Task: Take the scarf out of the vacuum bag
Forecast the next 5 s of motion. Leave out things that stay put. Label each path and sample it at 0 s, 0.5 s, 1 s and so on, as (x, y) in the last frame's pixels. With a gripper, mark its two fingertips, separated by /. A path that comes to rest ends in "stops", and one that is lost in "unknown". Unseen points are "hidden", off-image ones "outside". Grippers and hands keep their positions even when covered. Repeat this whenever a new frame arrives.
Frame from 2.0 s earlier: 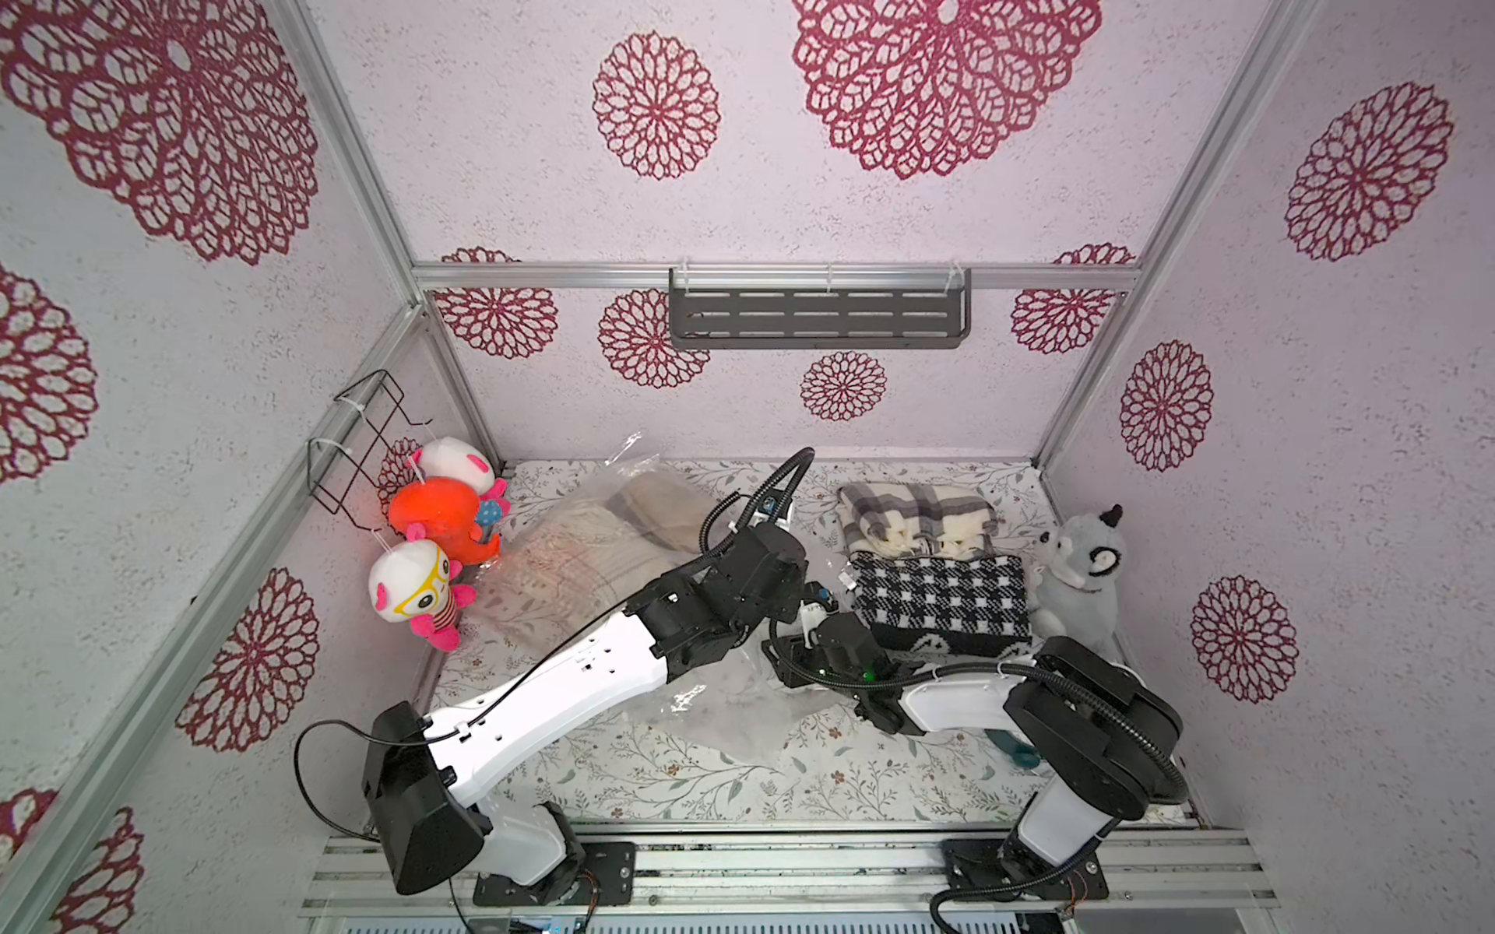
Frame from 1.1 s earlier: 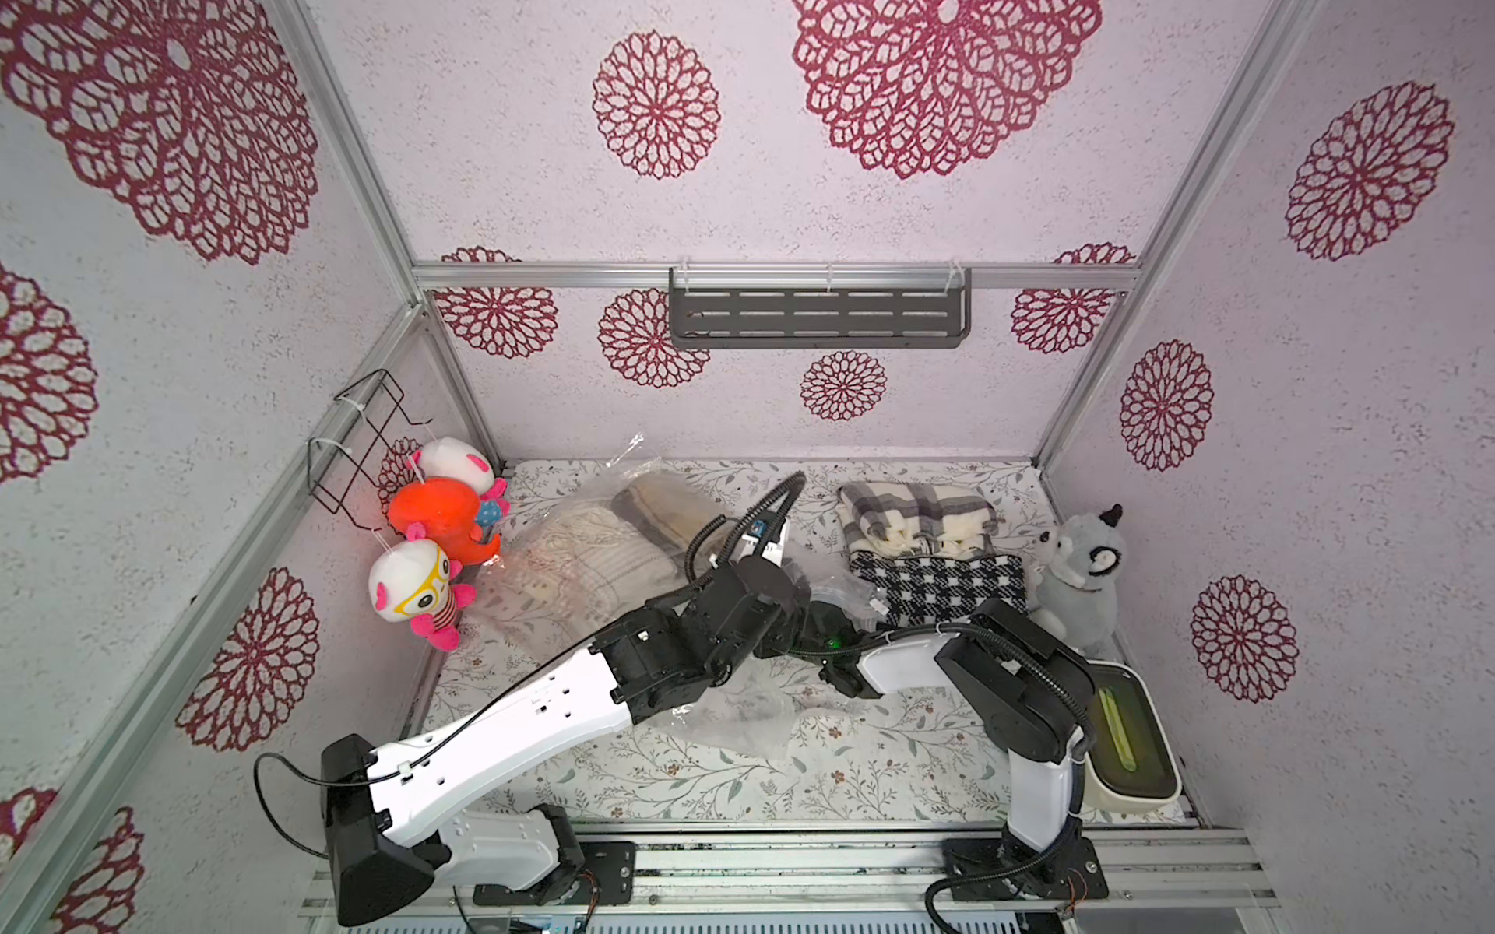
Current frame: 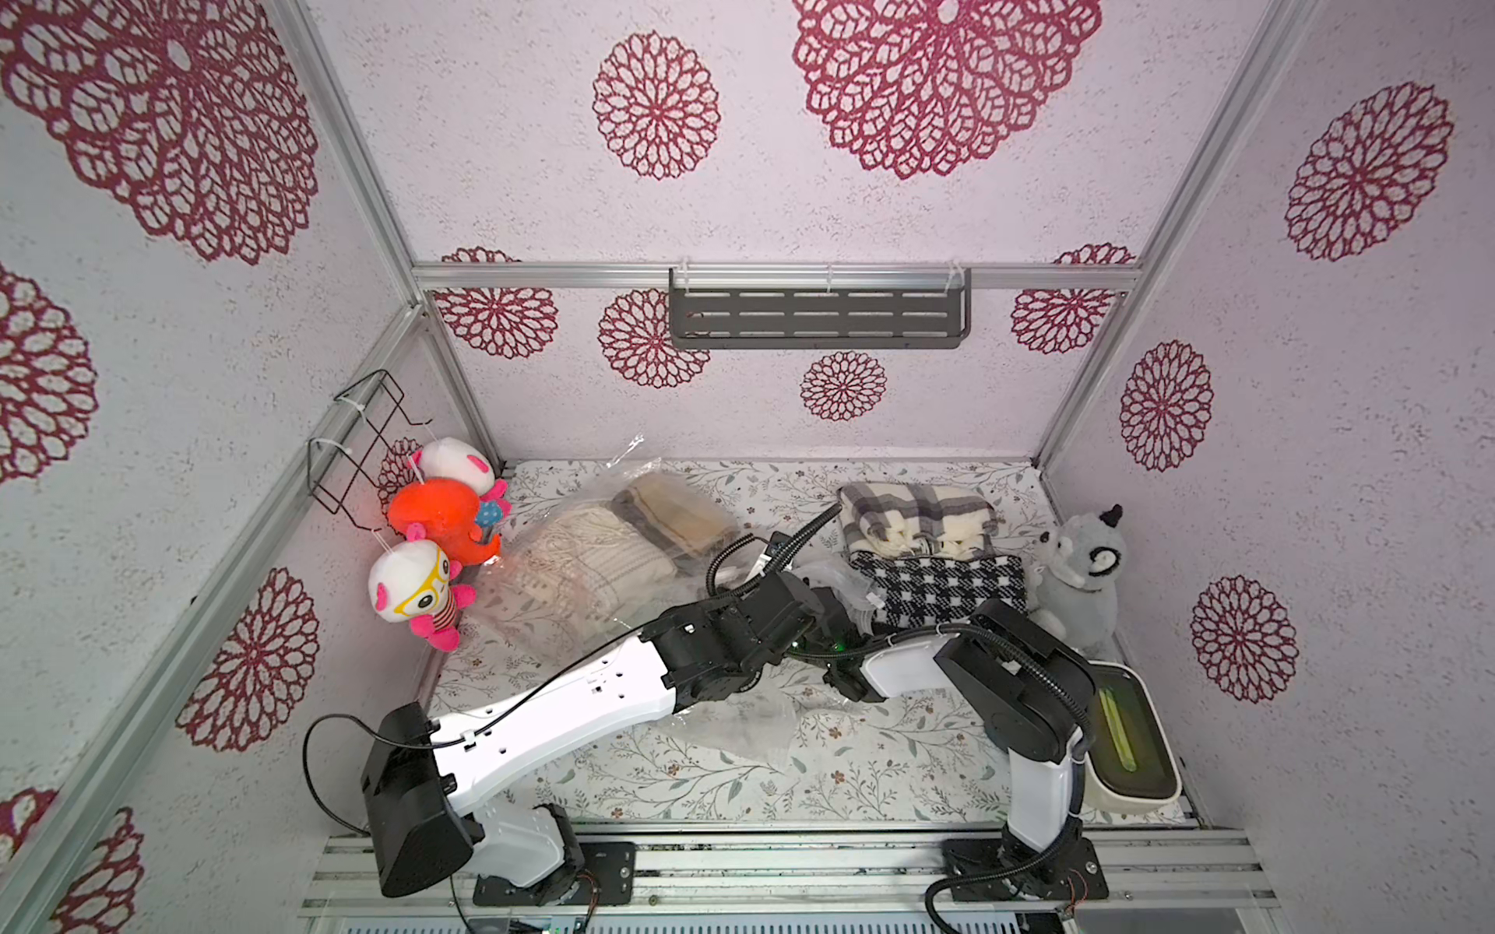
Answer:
brown fringed scarf: (673, 514) (675, 516) (677, 516) (675, 516) (673, 514) (687, 524) (702, 537) (731, 576) (760, 614) (816, 634) (872, 666)
robot's left gripper: (758, 598)/(759, 599) (775, 589)/(776, 590) (796, 586)/(797, 586) (796, 580)/(797, 580) (802, 576)/(802, 576) (771, 554)/(771, 554) (779, 540)/(779, 540) (768, 534)/(768, 534) (775, 547)/(776, 548) (771, 574)/(771, 574) (742, 592)/(742, 592)
robot's right gripper: (731, 626)/(749, 624) (725, 598)/(747, 599) (699, 559)/(731, 568) (697, 545)/(730, 558) (692, 536)/(710, 544) (712, 555)/(714, 556) (716, 583)/(718, 584) (745, 616)/(748, 617) (788, 635)/(791, 635) (835, 629)/(838, 629) (929, 679)/(933, 679)

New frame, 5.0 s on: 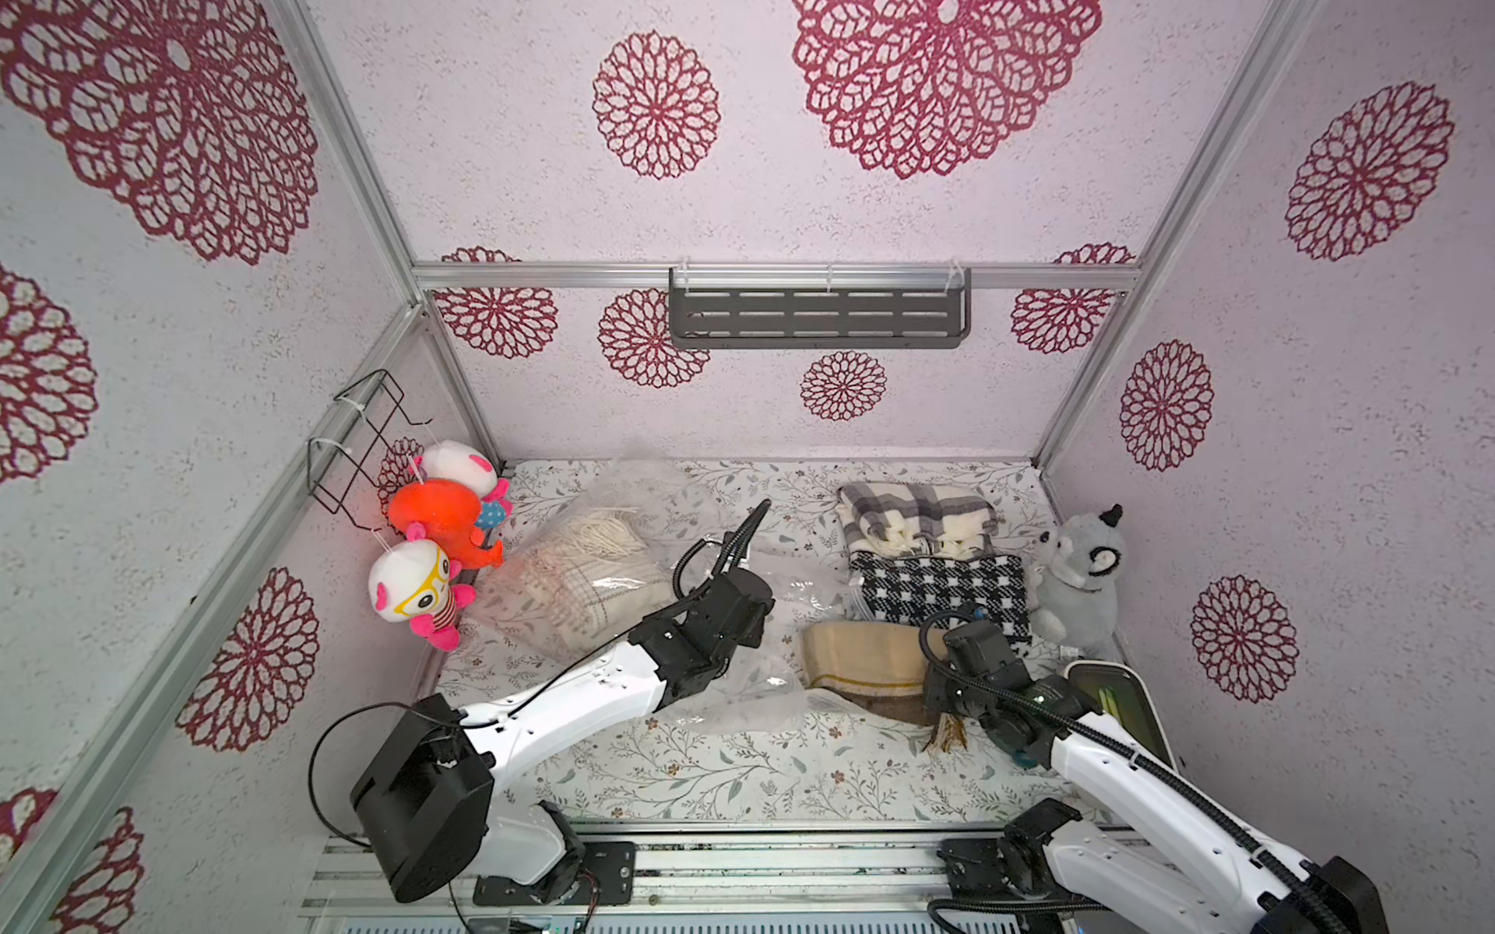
brown fringed scarf: (876, 668) (906, 670) (924, 659) (929, 665) (930, 670) (931, 675) (930, 687) stops
robot's left gripper: (738, 591)/(738, 591) (695, 570)/(696, 570) (661, 564)/(661, 564) (635, 548)/(635, 548) (651, 547)/(652, 547) (662, 547)/(663, 547) (669, 550)/(669, 550) (673, 551)/(674, 551) (720, 530)/(721, 530) (766, 520)/(767, 520) (712, 532)/(712, 532)
robot's right gripper: (934, 680)/(938, 681) (963, 685)/(967, 686) (979, 672)/(983, 673) (986, 681)/(989, 682) (956, 649)/(1002, 666) (913, 596)/(956, 608) (883, 635)/(916, 642) (877, 637)/(913, 644) (828, 612)/(854, 612) (743, 642)/(764, 638) (744, 618)/(765, 619)

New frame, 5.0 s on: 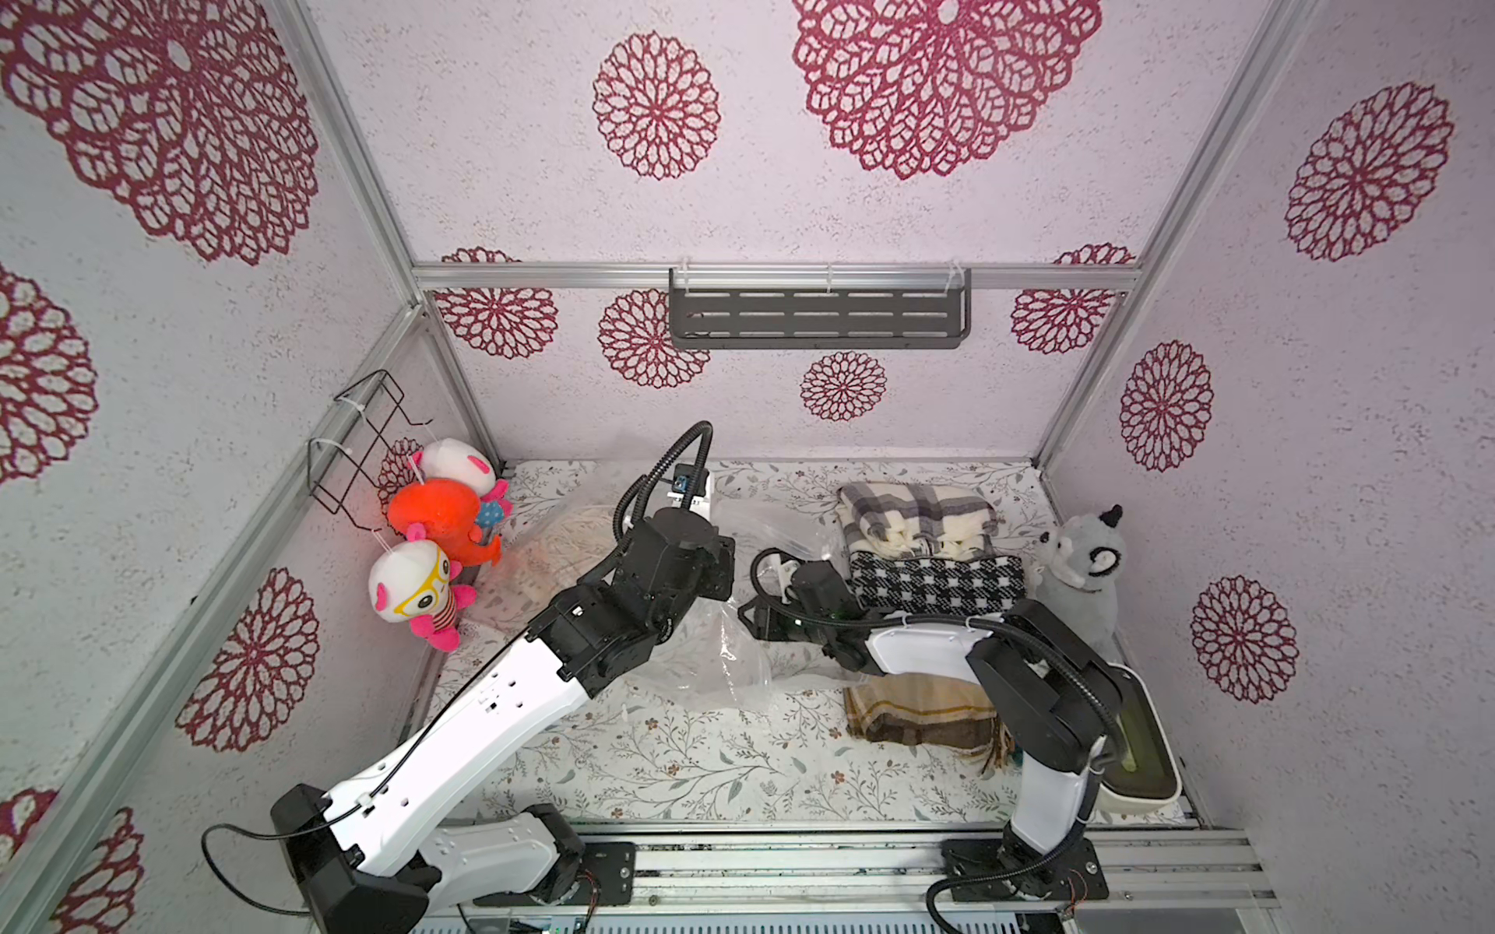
clear plastic vacuum bag: (652, 588) (652, 588) (651, 588) (649, 586) (649, 586) (649, 587) (649, 589) (645, 590) (618, 577) stops
cream checked scarf: (577, 574) (577, 574) (579, 575) (594, 580) (641, 601) (691, 612) (725, 614) (743, 614) (684, 607) (677, 609) (698, 604)
robot's left gripper: (714, 532)/(715, 532) (750, 524)/(750, 524) (751, 524)/(752, 524) (703, 522)/(704, 522) (686, 511)/(686, 511) (697, 510)/(697, 510) (718, 545)/(719, 545) (706, 586)/(706, 586) (637, 580)/(638, 580) (622, 583)/(623, 583) (644, 582)/(644, 582)
robot's right gripper: (737, 615)/(758, 616) (653, 598)/(680, 600) (630, 578)/(654, 582) (653, 596)/(656, 596) (701, 613)/(702, 613) (744, 623)/(746, 623) (813, 632)/(814, 632) (798, 650)/(799, 649) (716, 615)/(718, 615) (731, 630)/(733, 629) (736, 607)/(738, 607)

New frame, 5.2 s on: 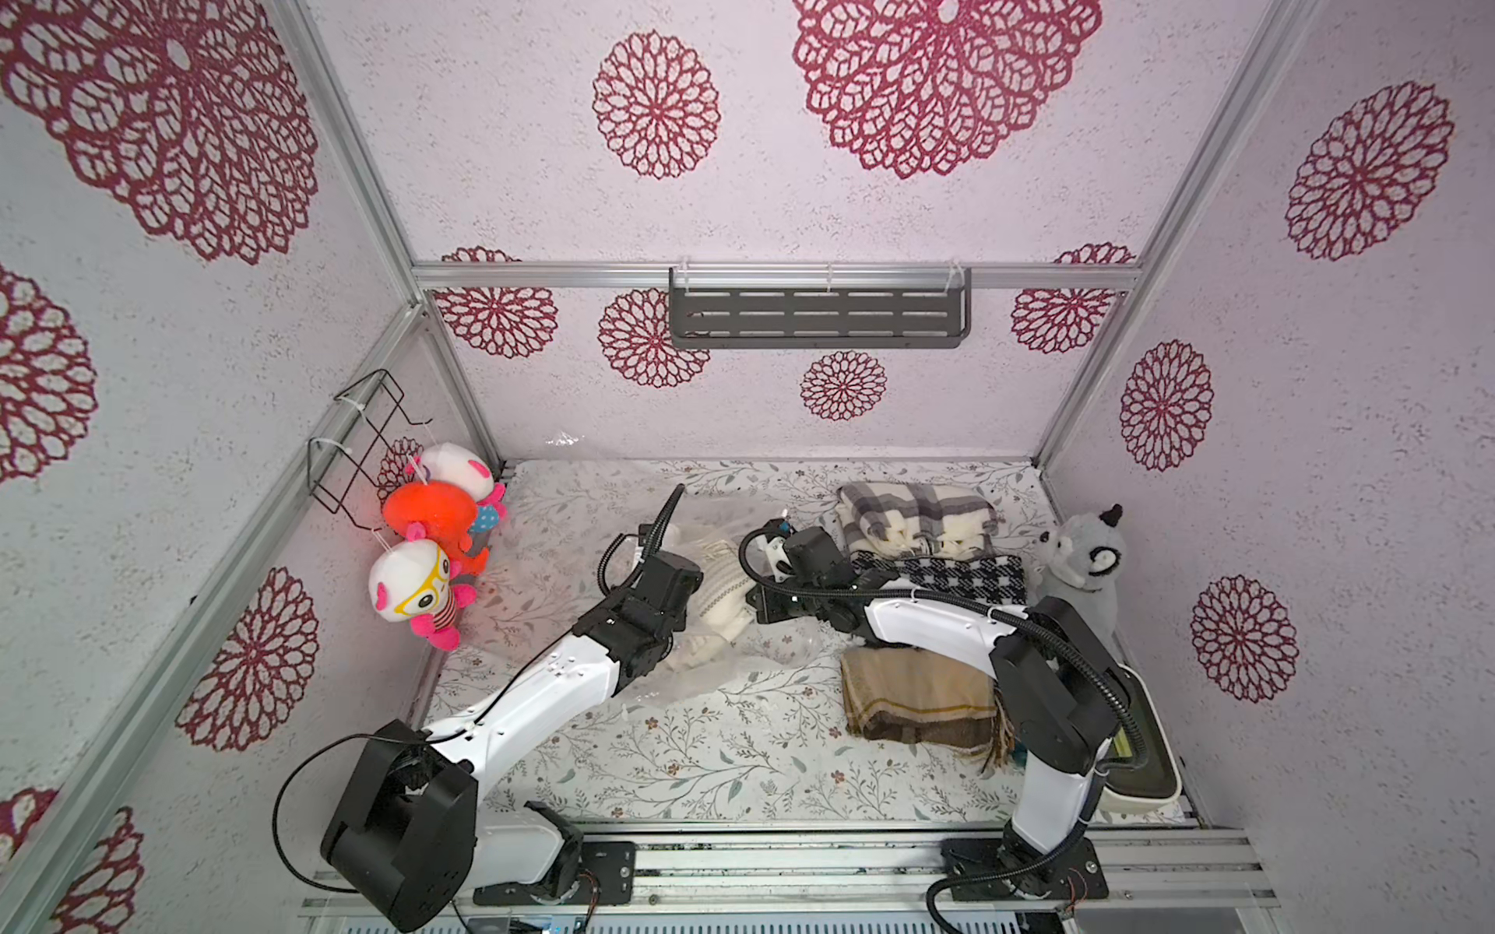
cream checked scarf: (705, 602) (724, 600) (739, 595) (744, 592) (745, 593) (745, 593) (739, 593) (734, 594) (746, 595) (778, 590) (801, 577)
robot's right gripper: (747, 600)/(748, 599) (765, 625)/(766, 624) (797, 577)/(799, 577) (795, 613)/(796, 613) (792, 602)/(827, 609) (755, 606)/(796, 620) (750, 602)/(786, 617) (750, 598)/(753, 599) (781, 613)/(785, 614) (833, 589)/(836, 588) (860, 569)/(864, 569)

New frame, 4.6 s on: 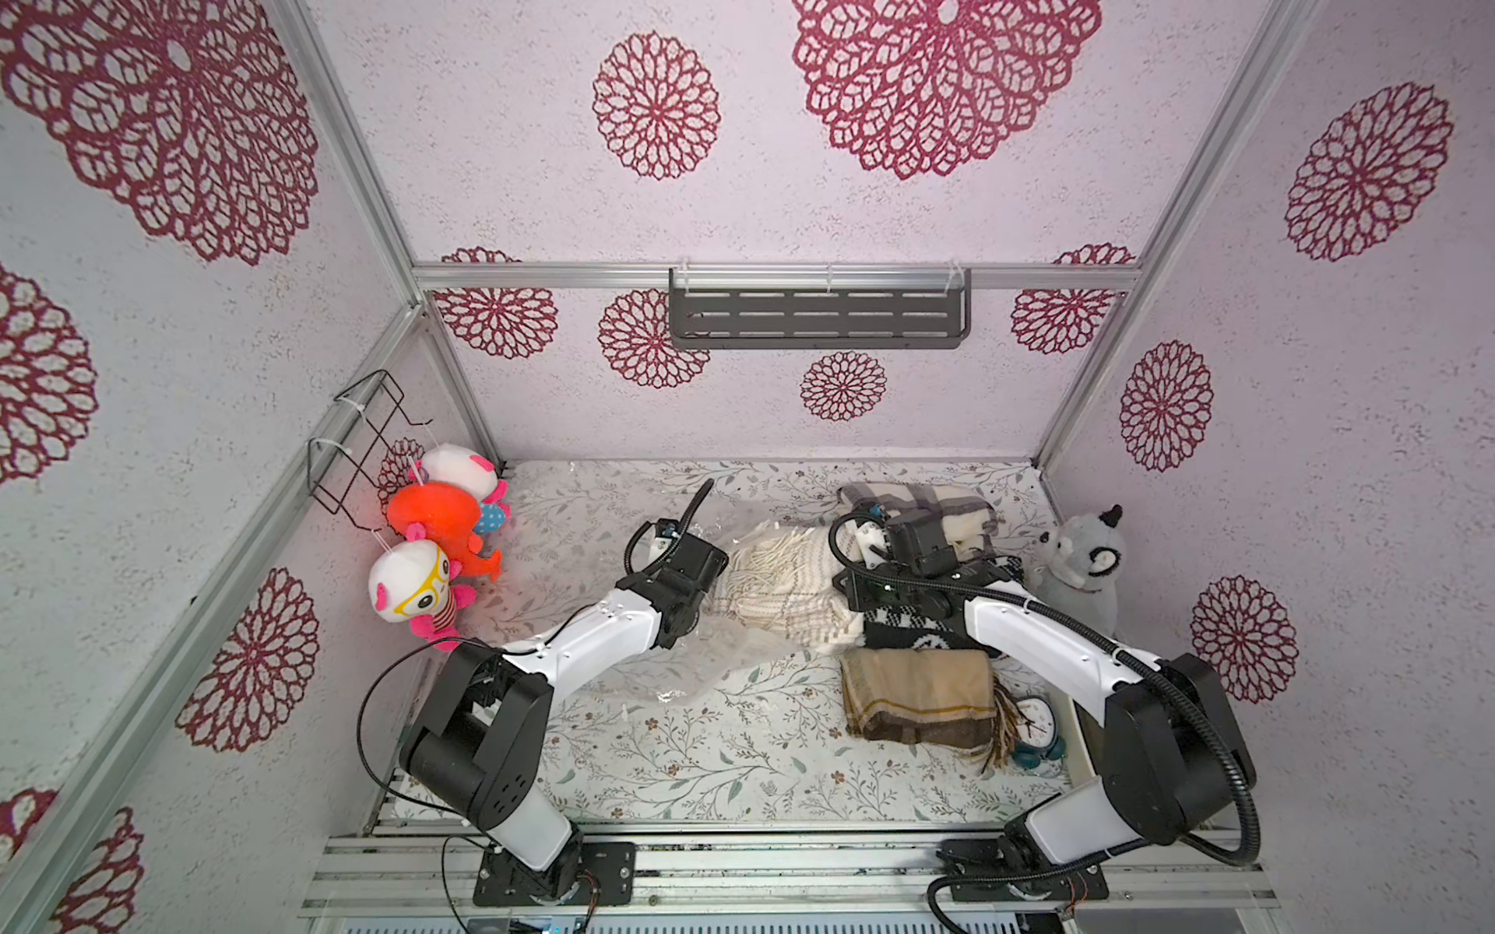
cream checked scarf: (780, 586) (806, 574) (836, 558) (844, 557) (862, 551) (899, 537) (860, 532) (813, 519) (766, 505) stops
robot's left gripper: (646, 589)/(646, 589) (643, 587)/(643, 587) (649, 593)/(649, 593) (616, 591)/(617, 590) (627, 594)/(627, 594) (620, 593)/(620, 593) (613, 570)/(613, 569) (612, 572)/(613, 572) (623, 585)/(623, 585) stops
robot's right gripper: (837, 581)/(841, 580) (856, 568)/(860, 568) (887, 549)/(891, 549) (903, 553)/(906, 554) (919, 542)/(922, 543) (946, 532)/(950, 534) (892, 524)/(895, 525) (825, 515)/(828, 516) (765, 494)/(768, 494) (809, 503)/(818, 506) (822, 500)/(848, 501)

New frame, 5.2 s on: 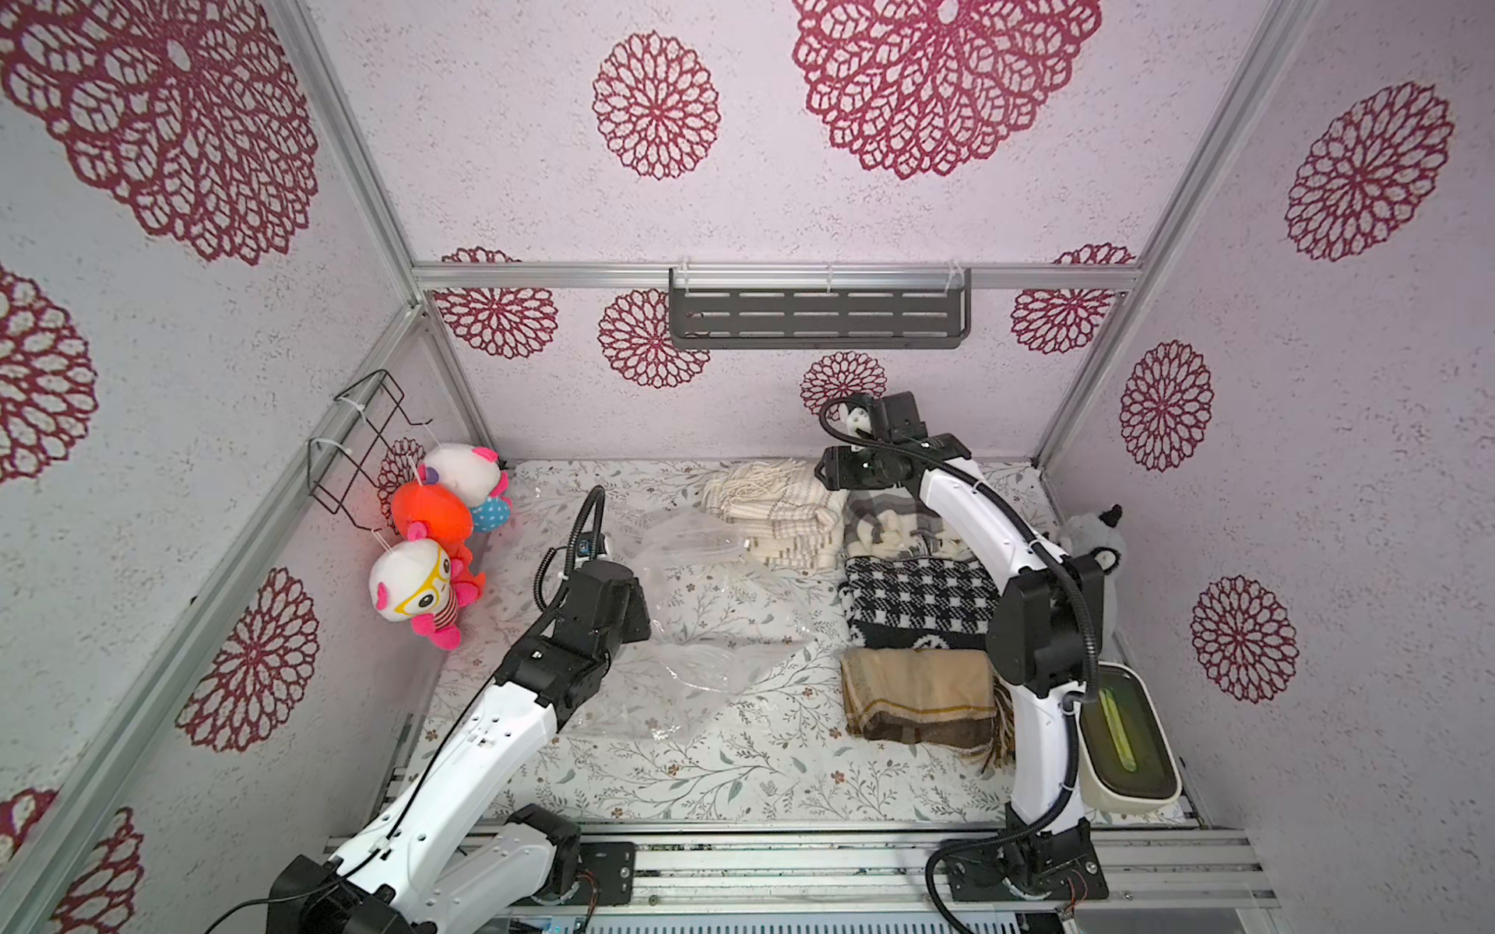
clear plastic vacuum bag: (633, 602) (633, 602) (633, 602) (633, 602) (633, 602) (633, 602) (634, 603) (638, 605) (648, 609) (652, 620) (644, 636)
robot's left gripper: (622, 596)/(623, 596) (623, 593)/(623, 593) (626, 589)/(627, 589) (627, 588)/(627, 588) (628, 588)/(628, 588) (632, 589)/(632, 589) (634, 591)/(634, 591) (641, 592)/(642, 592) (678, 585)/(679, 585) (737, 609)/(776, 617) (761, 648)/(811, 667)
robot's right gripper: (817, 472)/(845, 472) (762, 507)/(781, 506) (798, 524)/(816, 523) (797, 507)/(820, 507) (760, 512)/(782, 508) (779, 508)/(802, 504) (811, 514)/(834, 511) (882, 478)/(899, 479) (827, 550)/(840, 549) (853, 505)/(872, 504) (732, 522)/(751, 516)

